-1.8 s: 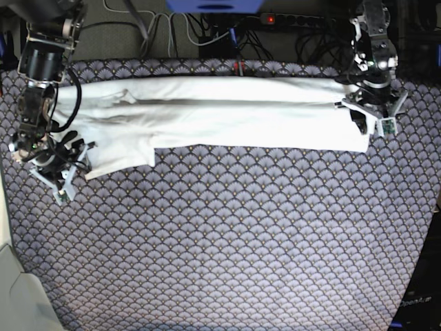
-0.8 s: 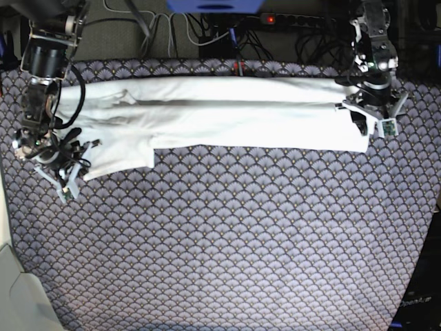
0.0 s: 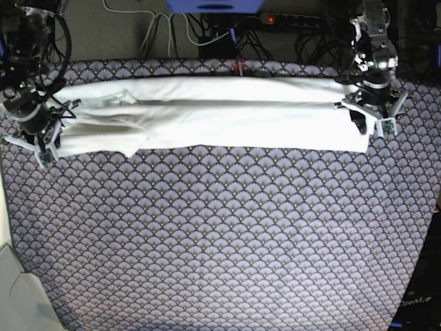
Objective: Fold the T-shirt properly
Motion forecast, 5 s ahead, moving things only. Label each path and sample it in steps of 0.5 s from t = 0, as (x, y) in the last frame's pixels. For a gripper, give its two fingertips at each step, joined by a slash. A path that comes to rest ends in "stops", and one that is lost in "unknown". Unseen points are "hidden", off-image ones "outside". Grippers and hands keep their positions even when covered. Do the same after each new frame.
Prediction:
white T-shirt: (203, 114) (204, 114) (204, 114) (204, 114) (204, 115) (199, 116) (180, 117) (162, 118) (160, 116) stops
robot's left gripper: (381, 130)/(361, 133) (381, 127)/(362, 129) (383, 123)/(358, 126) (378, 121)/(355, 127) (369, 120)/(346, 126) (353, 126)/(351, 127) (226, 141)/(223, 140) (186, 134)/(183, 133) (180, 132)/(174, 130) (190, 141)/(160, 128) (280, 127)/(250, 121)
robot's right gripper: (58, 146)/(57, 146) (60, 117)/(59, 118) (65, 110)/(64, 111) (65, 110)/(64, 111) (65, 110)/(63, 111) (64, 111)/(63, 111) (64, 111)/(63, 112) (59, 112)/(58, 112) (59, 111)/(58, 111) (64, 110)/(47, 117) (61, 117)/(43, 124)

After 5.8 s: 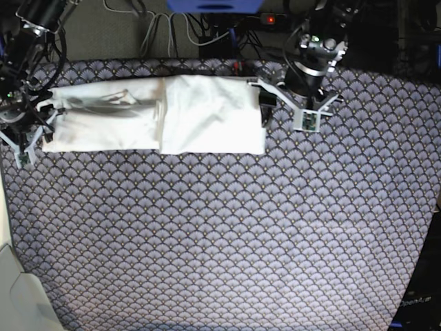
white T-shirt: (158, 115) (158, 115) (158, 115) (156, 115) (160, 114) (165, 114) (175, 115) (183, 116) (195, 116) (206, 116) (209, 116)
robot's left gripper: (290, 130)/(261, 124) (291, 134)/(261, 129) (291, 135)/(261, 129) (291, 138)/(261, 133) (310, 142)/(281, 139) (324, 138)/(295, 137) (338, 142)/(309, 142) (356, 141)/(327, 142) (362, 137)/(334, 138) (384, 116)/(358, 119) (384, 115)/(357, 117)
robot's right gripper: (52, 138)/(32, 142) (58, 124)/(40, 128) (60, 125)/(47, 127) (51, 123)/(49, 123) (49, 132)/(47, 133) (68, 125)/(66, 126) (125, 126)/(123, 127) (163, 135)/(161, 136) (255, 112)/(253, 114) (256, 125)/(255, 127) (263, 117)/(250, 131)

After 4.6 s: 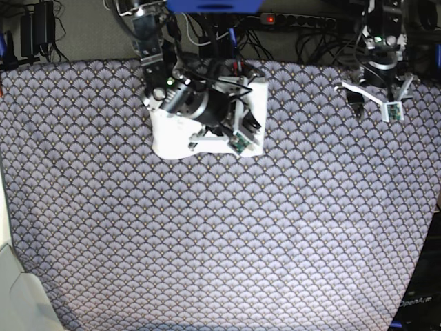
robot's left gripper: (384, 115)/(358, 117) (384, 115)/(357, 117) (382, 115)/(356, 117) (382, 117)/(355, 120) (378, 114)/(352, 117) (372, 113)/(346, 115) (316, 118)/(285, 116) (301, 126)/(271, 127) (299, 135)/(274, 139) (295, 139)/(270, 142) (279, 126)/(253, 129)
robot's right gripper: (257, 125)/(255, 127) (269, 120)/(253, 138) (231, 138)/(226, 143) (226, 122)/(224, 124) (254, 92)/(252, 93) (246, 109)/(244, 111) (209, 105)/(206, 109) (182, 123)/(175, 130) (178, 128)/(171, 134) stops

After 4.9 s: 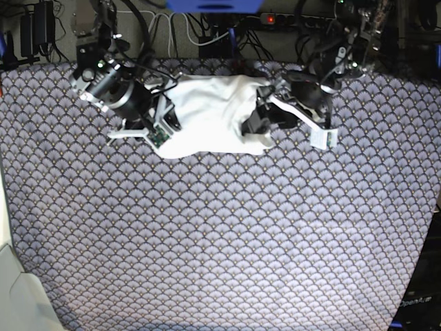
white T-shirt: (209, 116) (209, 116) (209, 116) (209, 118) (207, 124) (204, 131) (191, 136) (173, 141) stops
robot's left gripper: (276, 128)/(251, 130) (283, 125)/(257, 129) (277, 120)/(251, 126) (265, 118)/(240, 123) (252, 118)/(247, 119) (251, 139)/(247, 140) (226, 164)/(221, 163) (181, 167)/(177, 164) (168, 178)/(166, 174) (170, 171)/(169, 167) (166, 177)/(164, 168)
robot's right gripper: (179, 127)/(171, 134) (179, 127)/(172, 134) (179, 127)/(172, 134) (179, 127)/(172, 134) (179, 127)/(172, 134) (176, 127)/(169, 134) (165, 125)/(158, 132) (90, 135)/(82, 140) (70, 131)/(62, 134) stops

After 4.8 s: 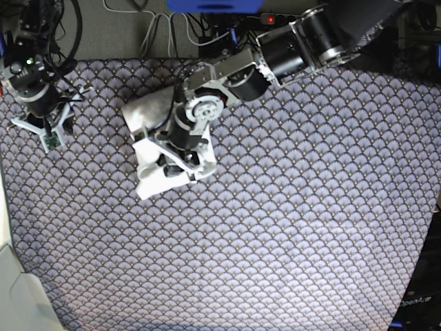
white T-shirt: (170, 141) (171, 144) (172, 147) (172, 147) (172, 147) (173, 149) stops
robot's left gripper: (170, 173)/(169, 168) (155, 190)/(148, 166) (198, 217)/(180, 194) (296, 226)/(269, 214) (375, 178)/(346, 174) (398, 135)/(370, 132) (396, 132)/(368, 129) (396, 132)/(367, 129) (384, 134)/(355, 131) (382, 109)/(354, 106) (360, 96)/(343, 92)
robot's right gripper: (72, 131)/(64, 135) (72, 132)/(63, 136) (72, 132)/(64, 136) (103, 129)/(95, 134) (158, 150)/(150, 156) (184, 171)/(177, 177) (196, 192)/(189, 197) (173, 214)/(166, 220) (176, 134)/(168, 141) (174, 131)/(168, 137) (138, 118)/(131, 124)

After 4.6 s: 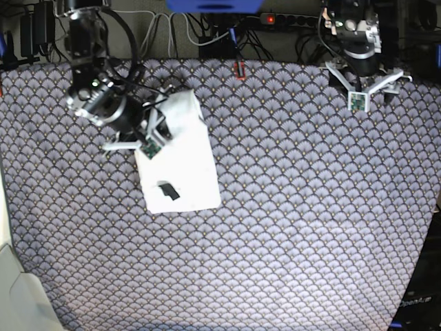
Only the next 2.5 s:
robot's left gripper: (381, 106)/(353, 102) (348, 89)/(340, 87) (329, 60)/(328, 60) outside outside (304, 12)/(304, 12)
robot's right gripper: (170, 137)/(163, 143) (127, 112)/(119, 117) (69, 49)/(68, 50) (86, 1)/(85, 1) outside outside

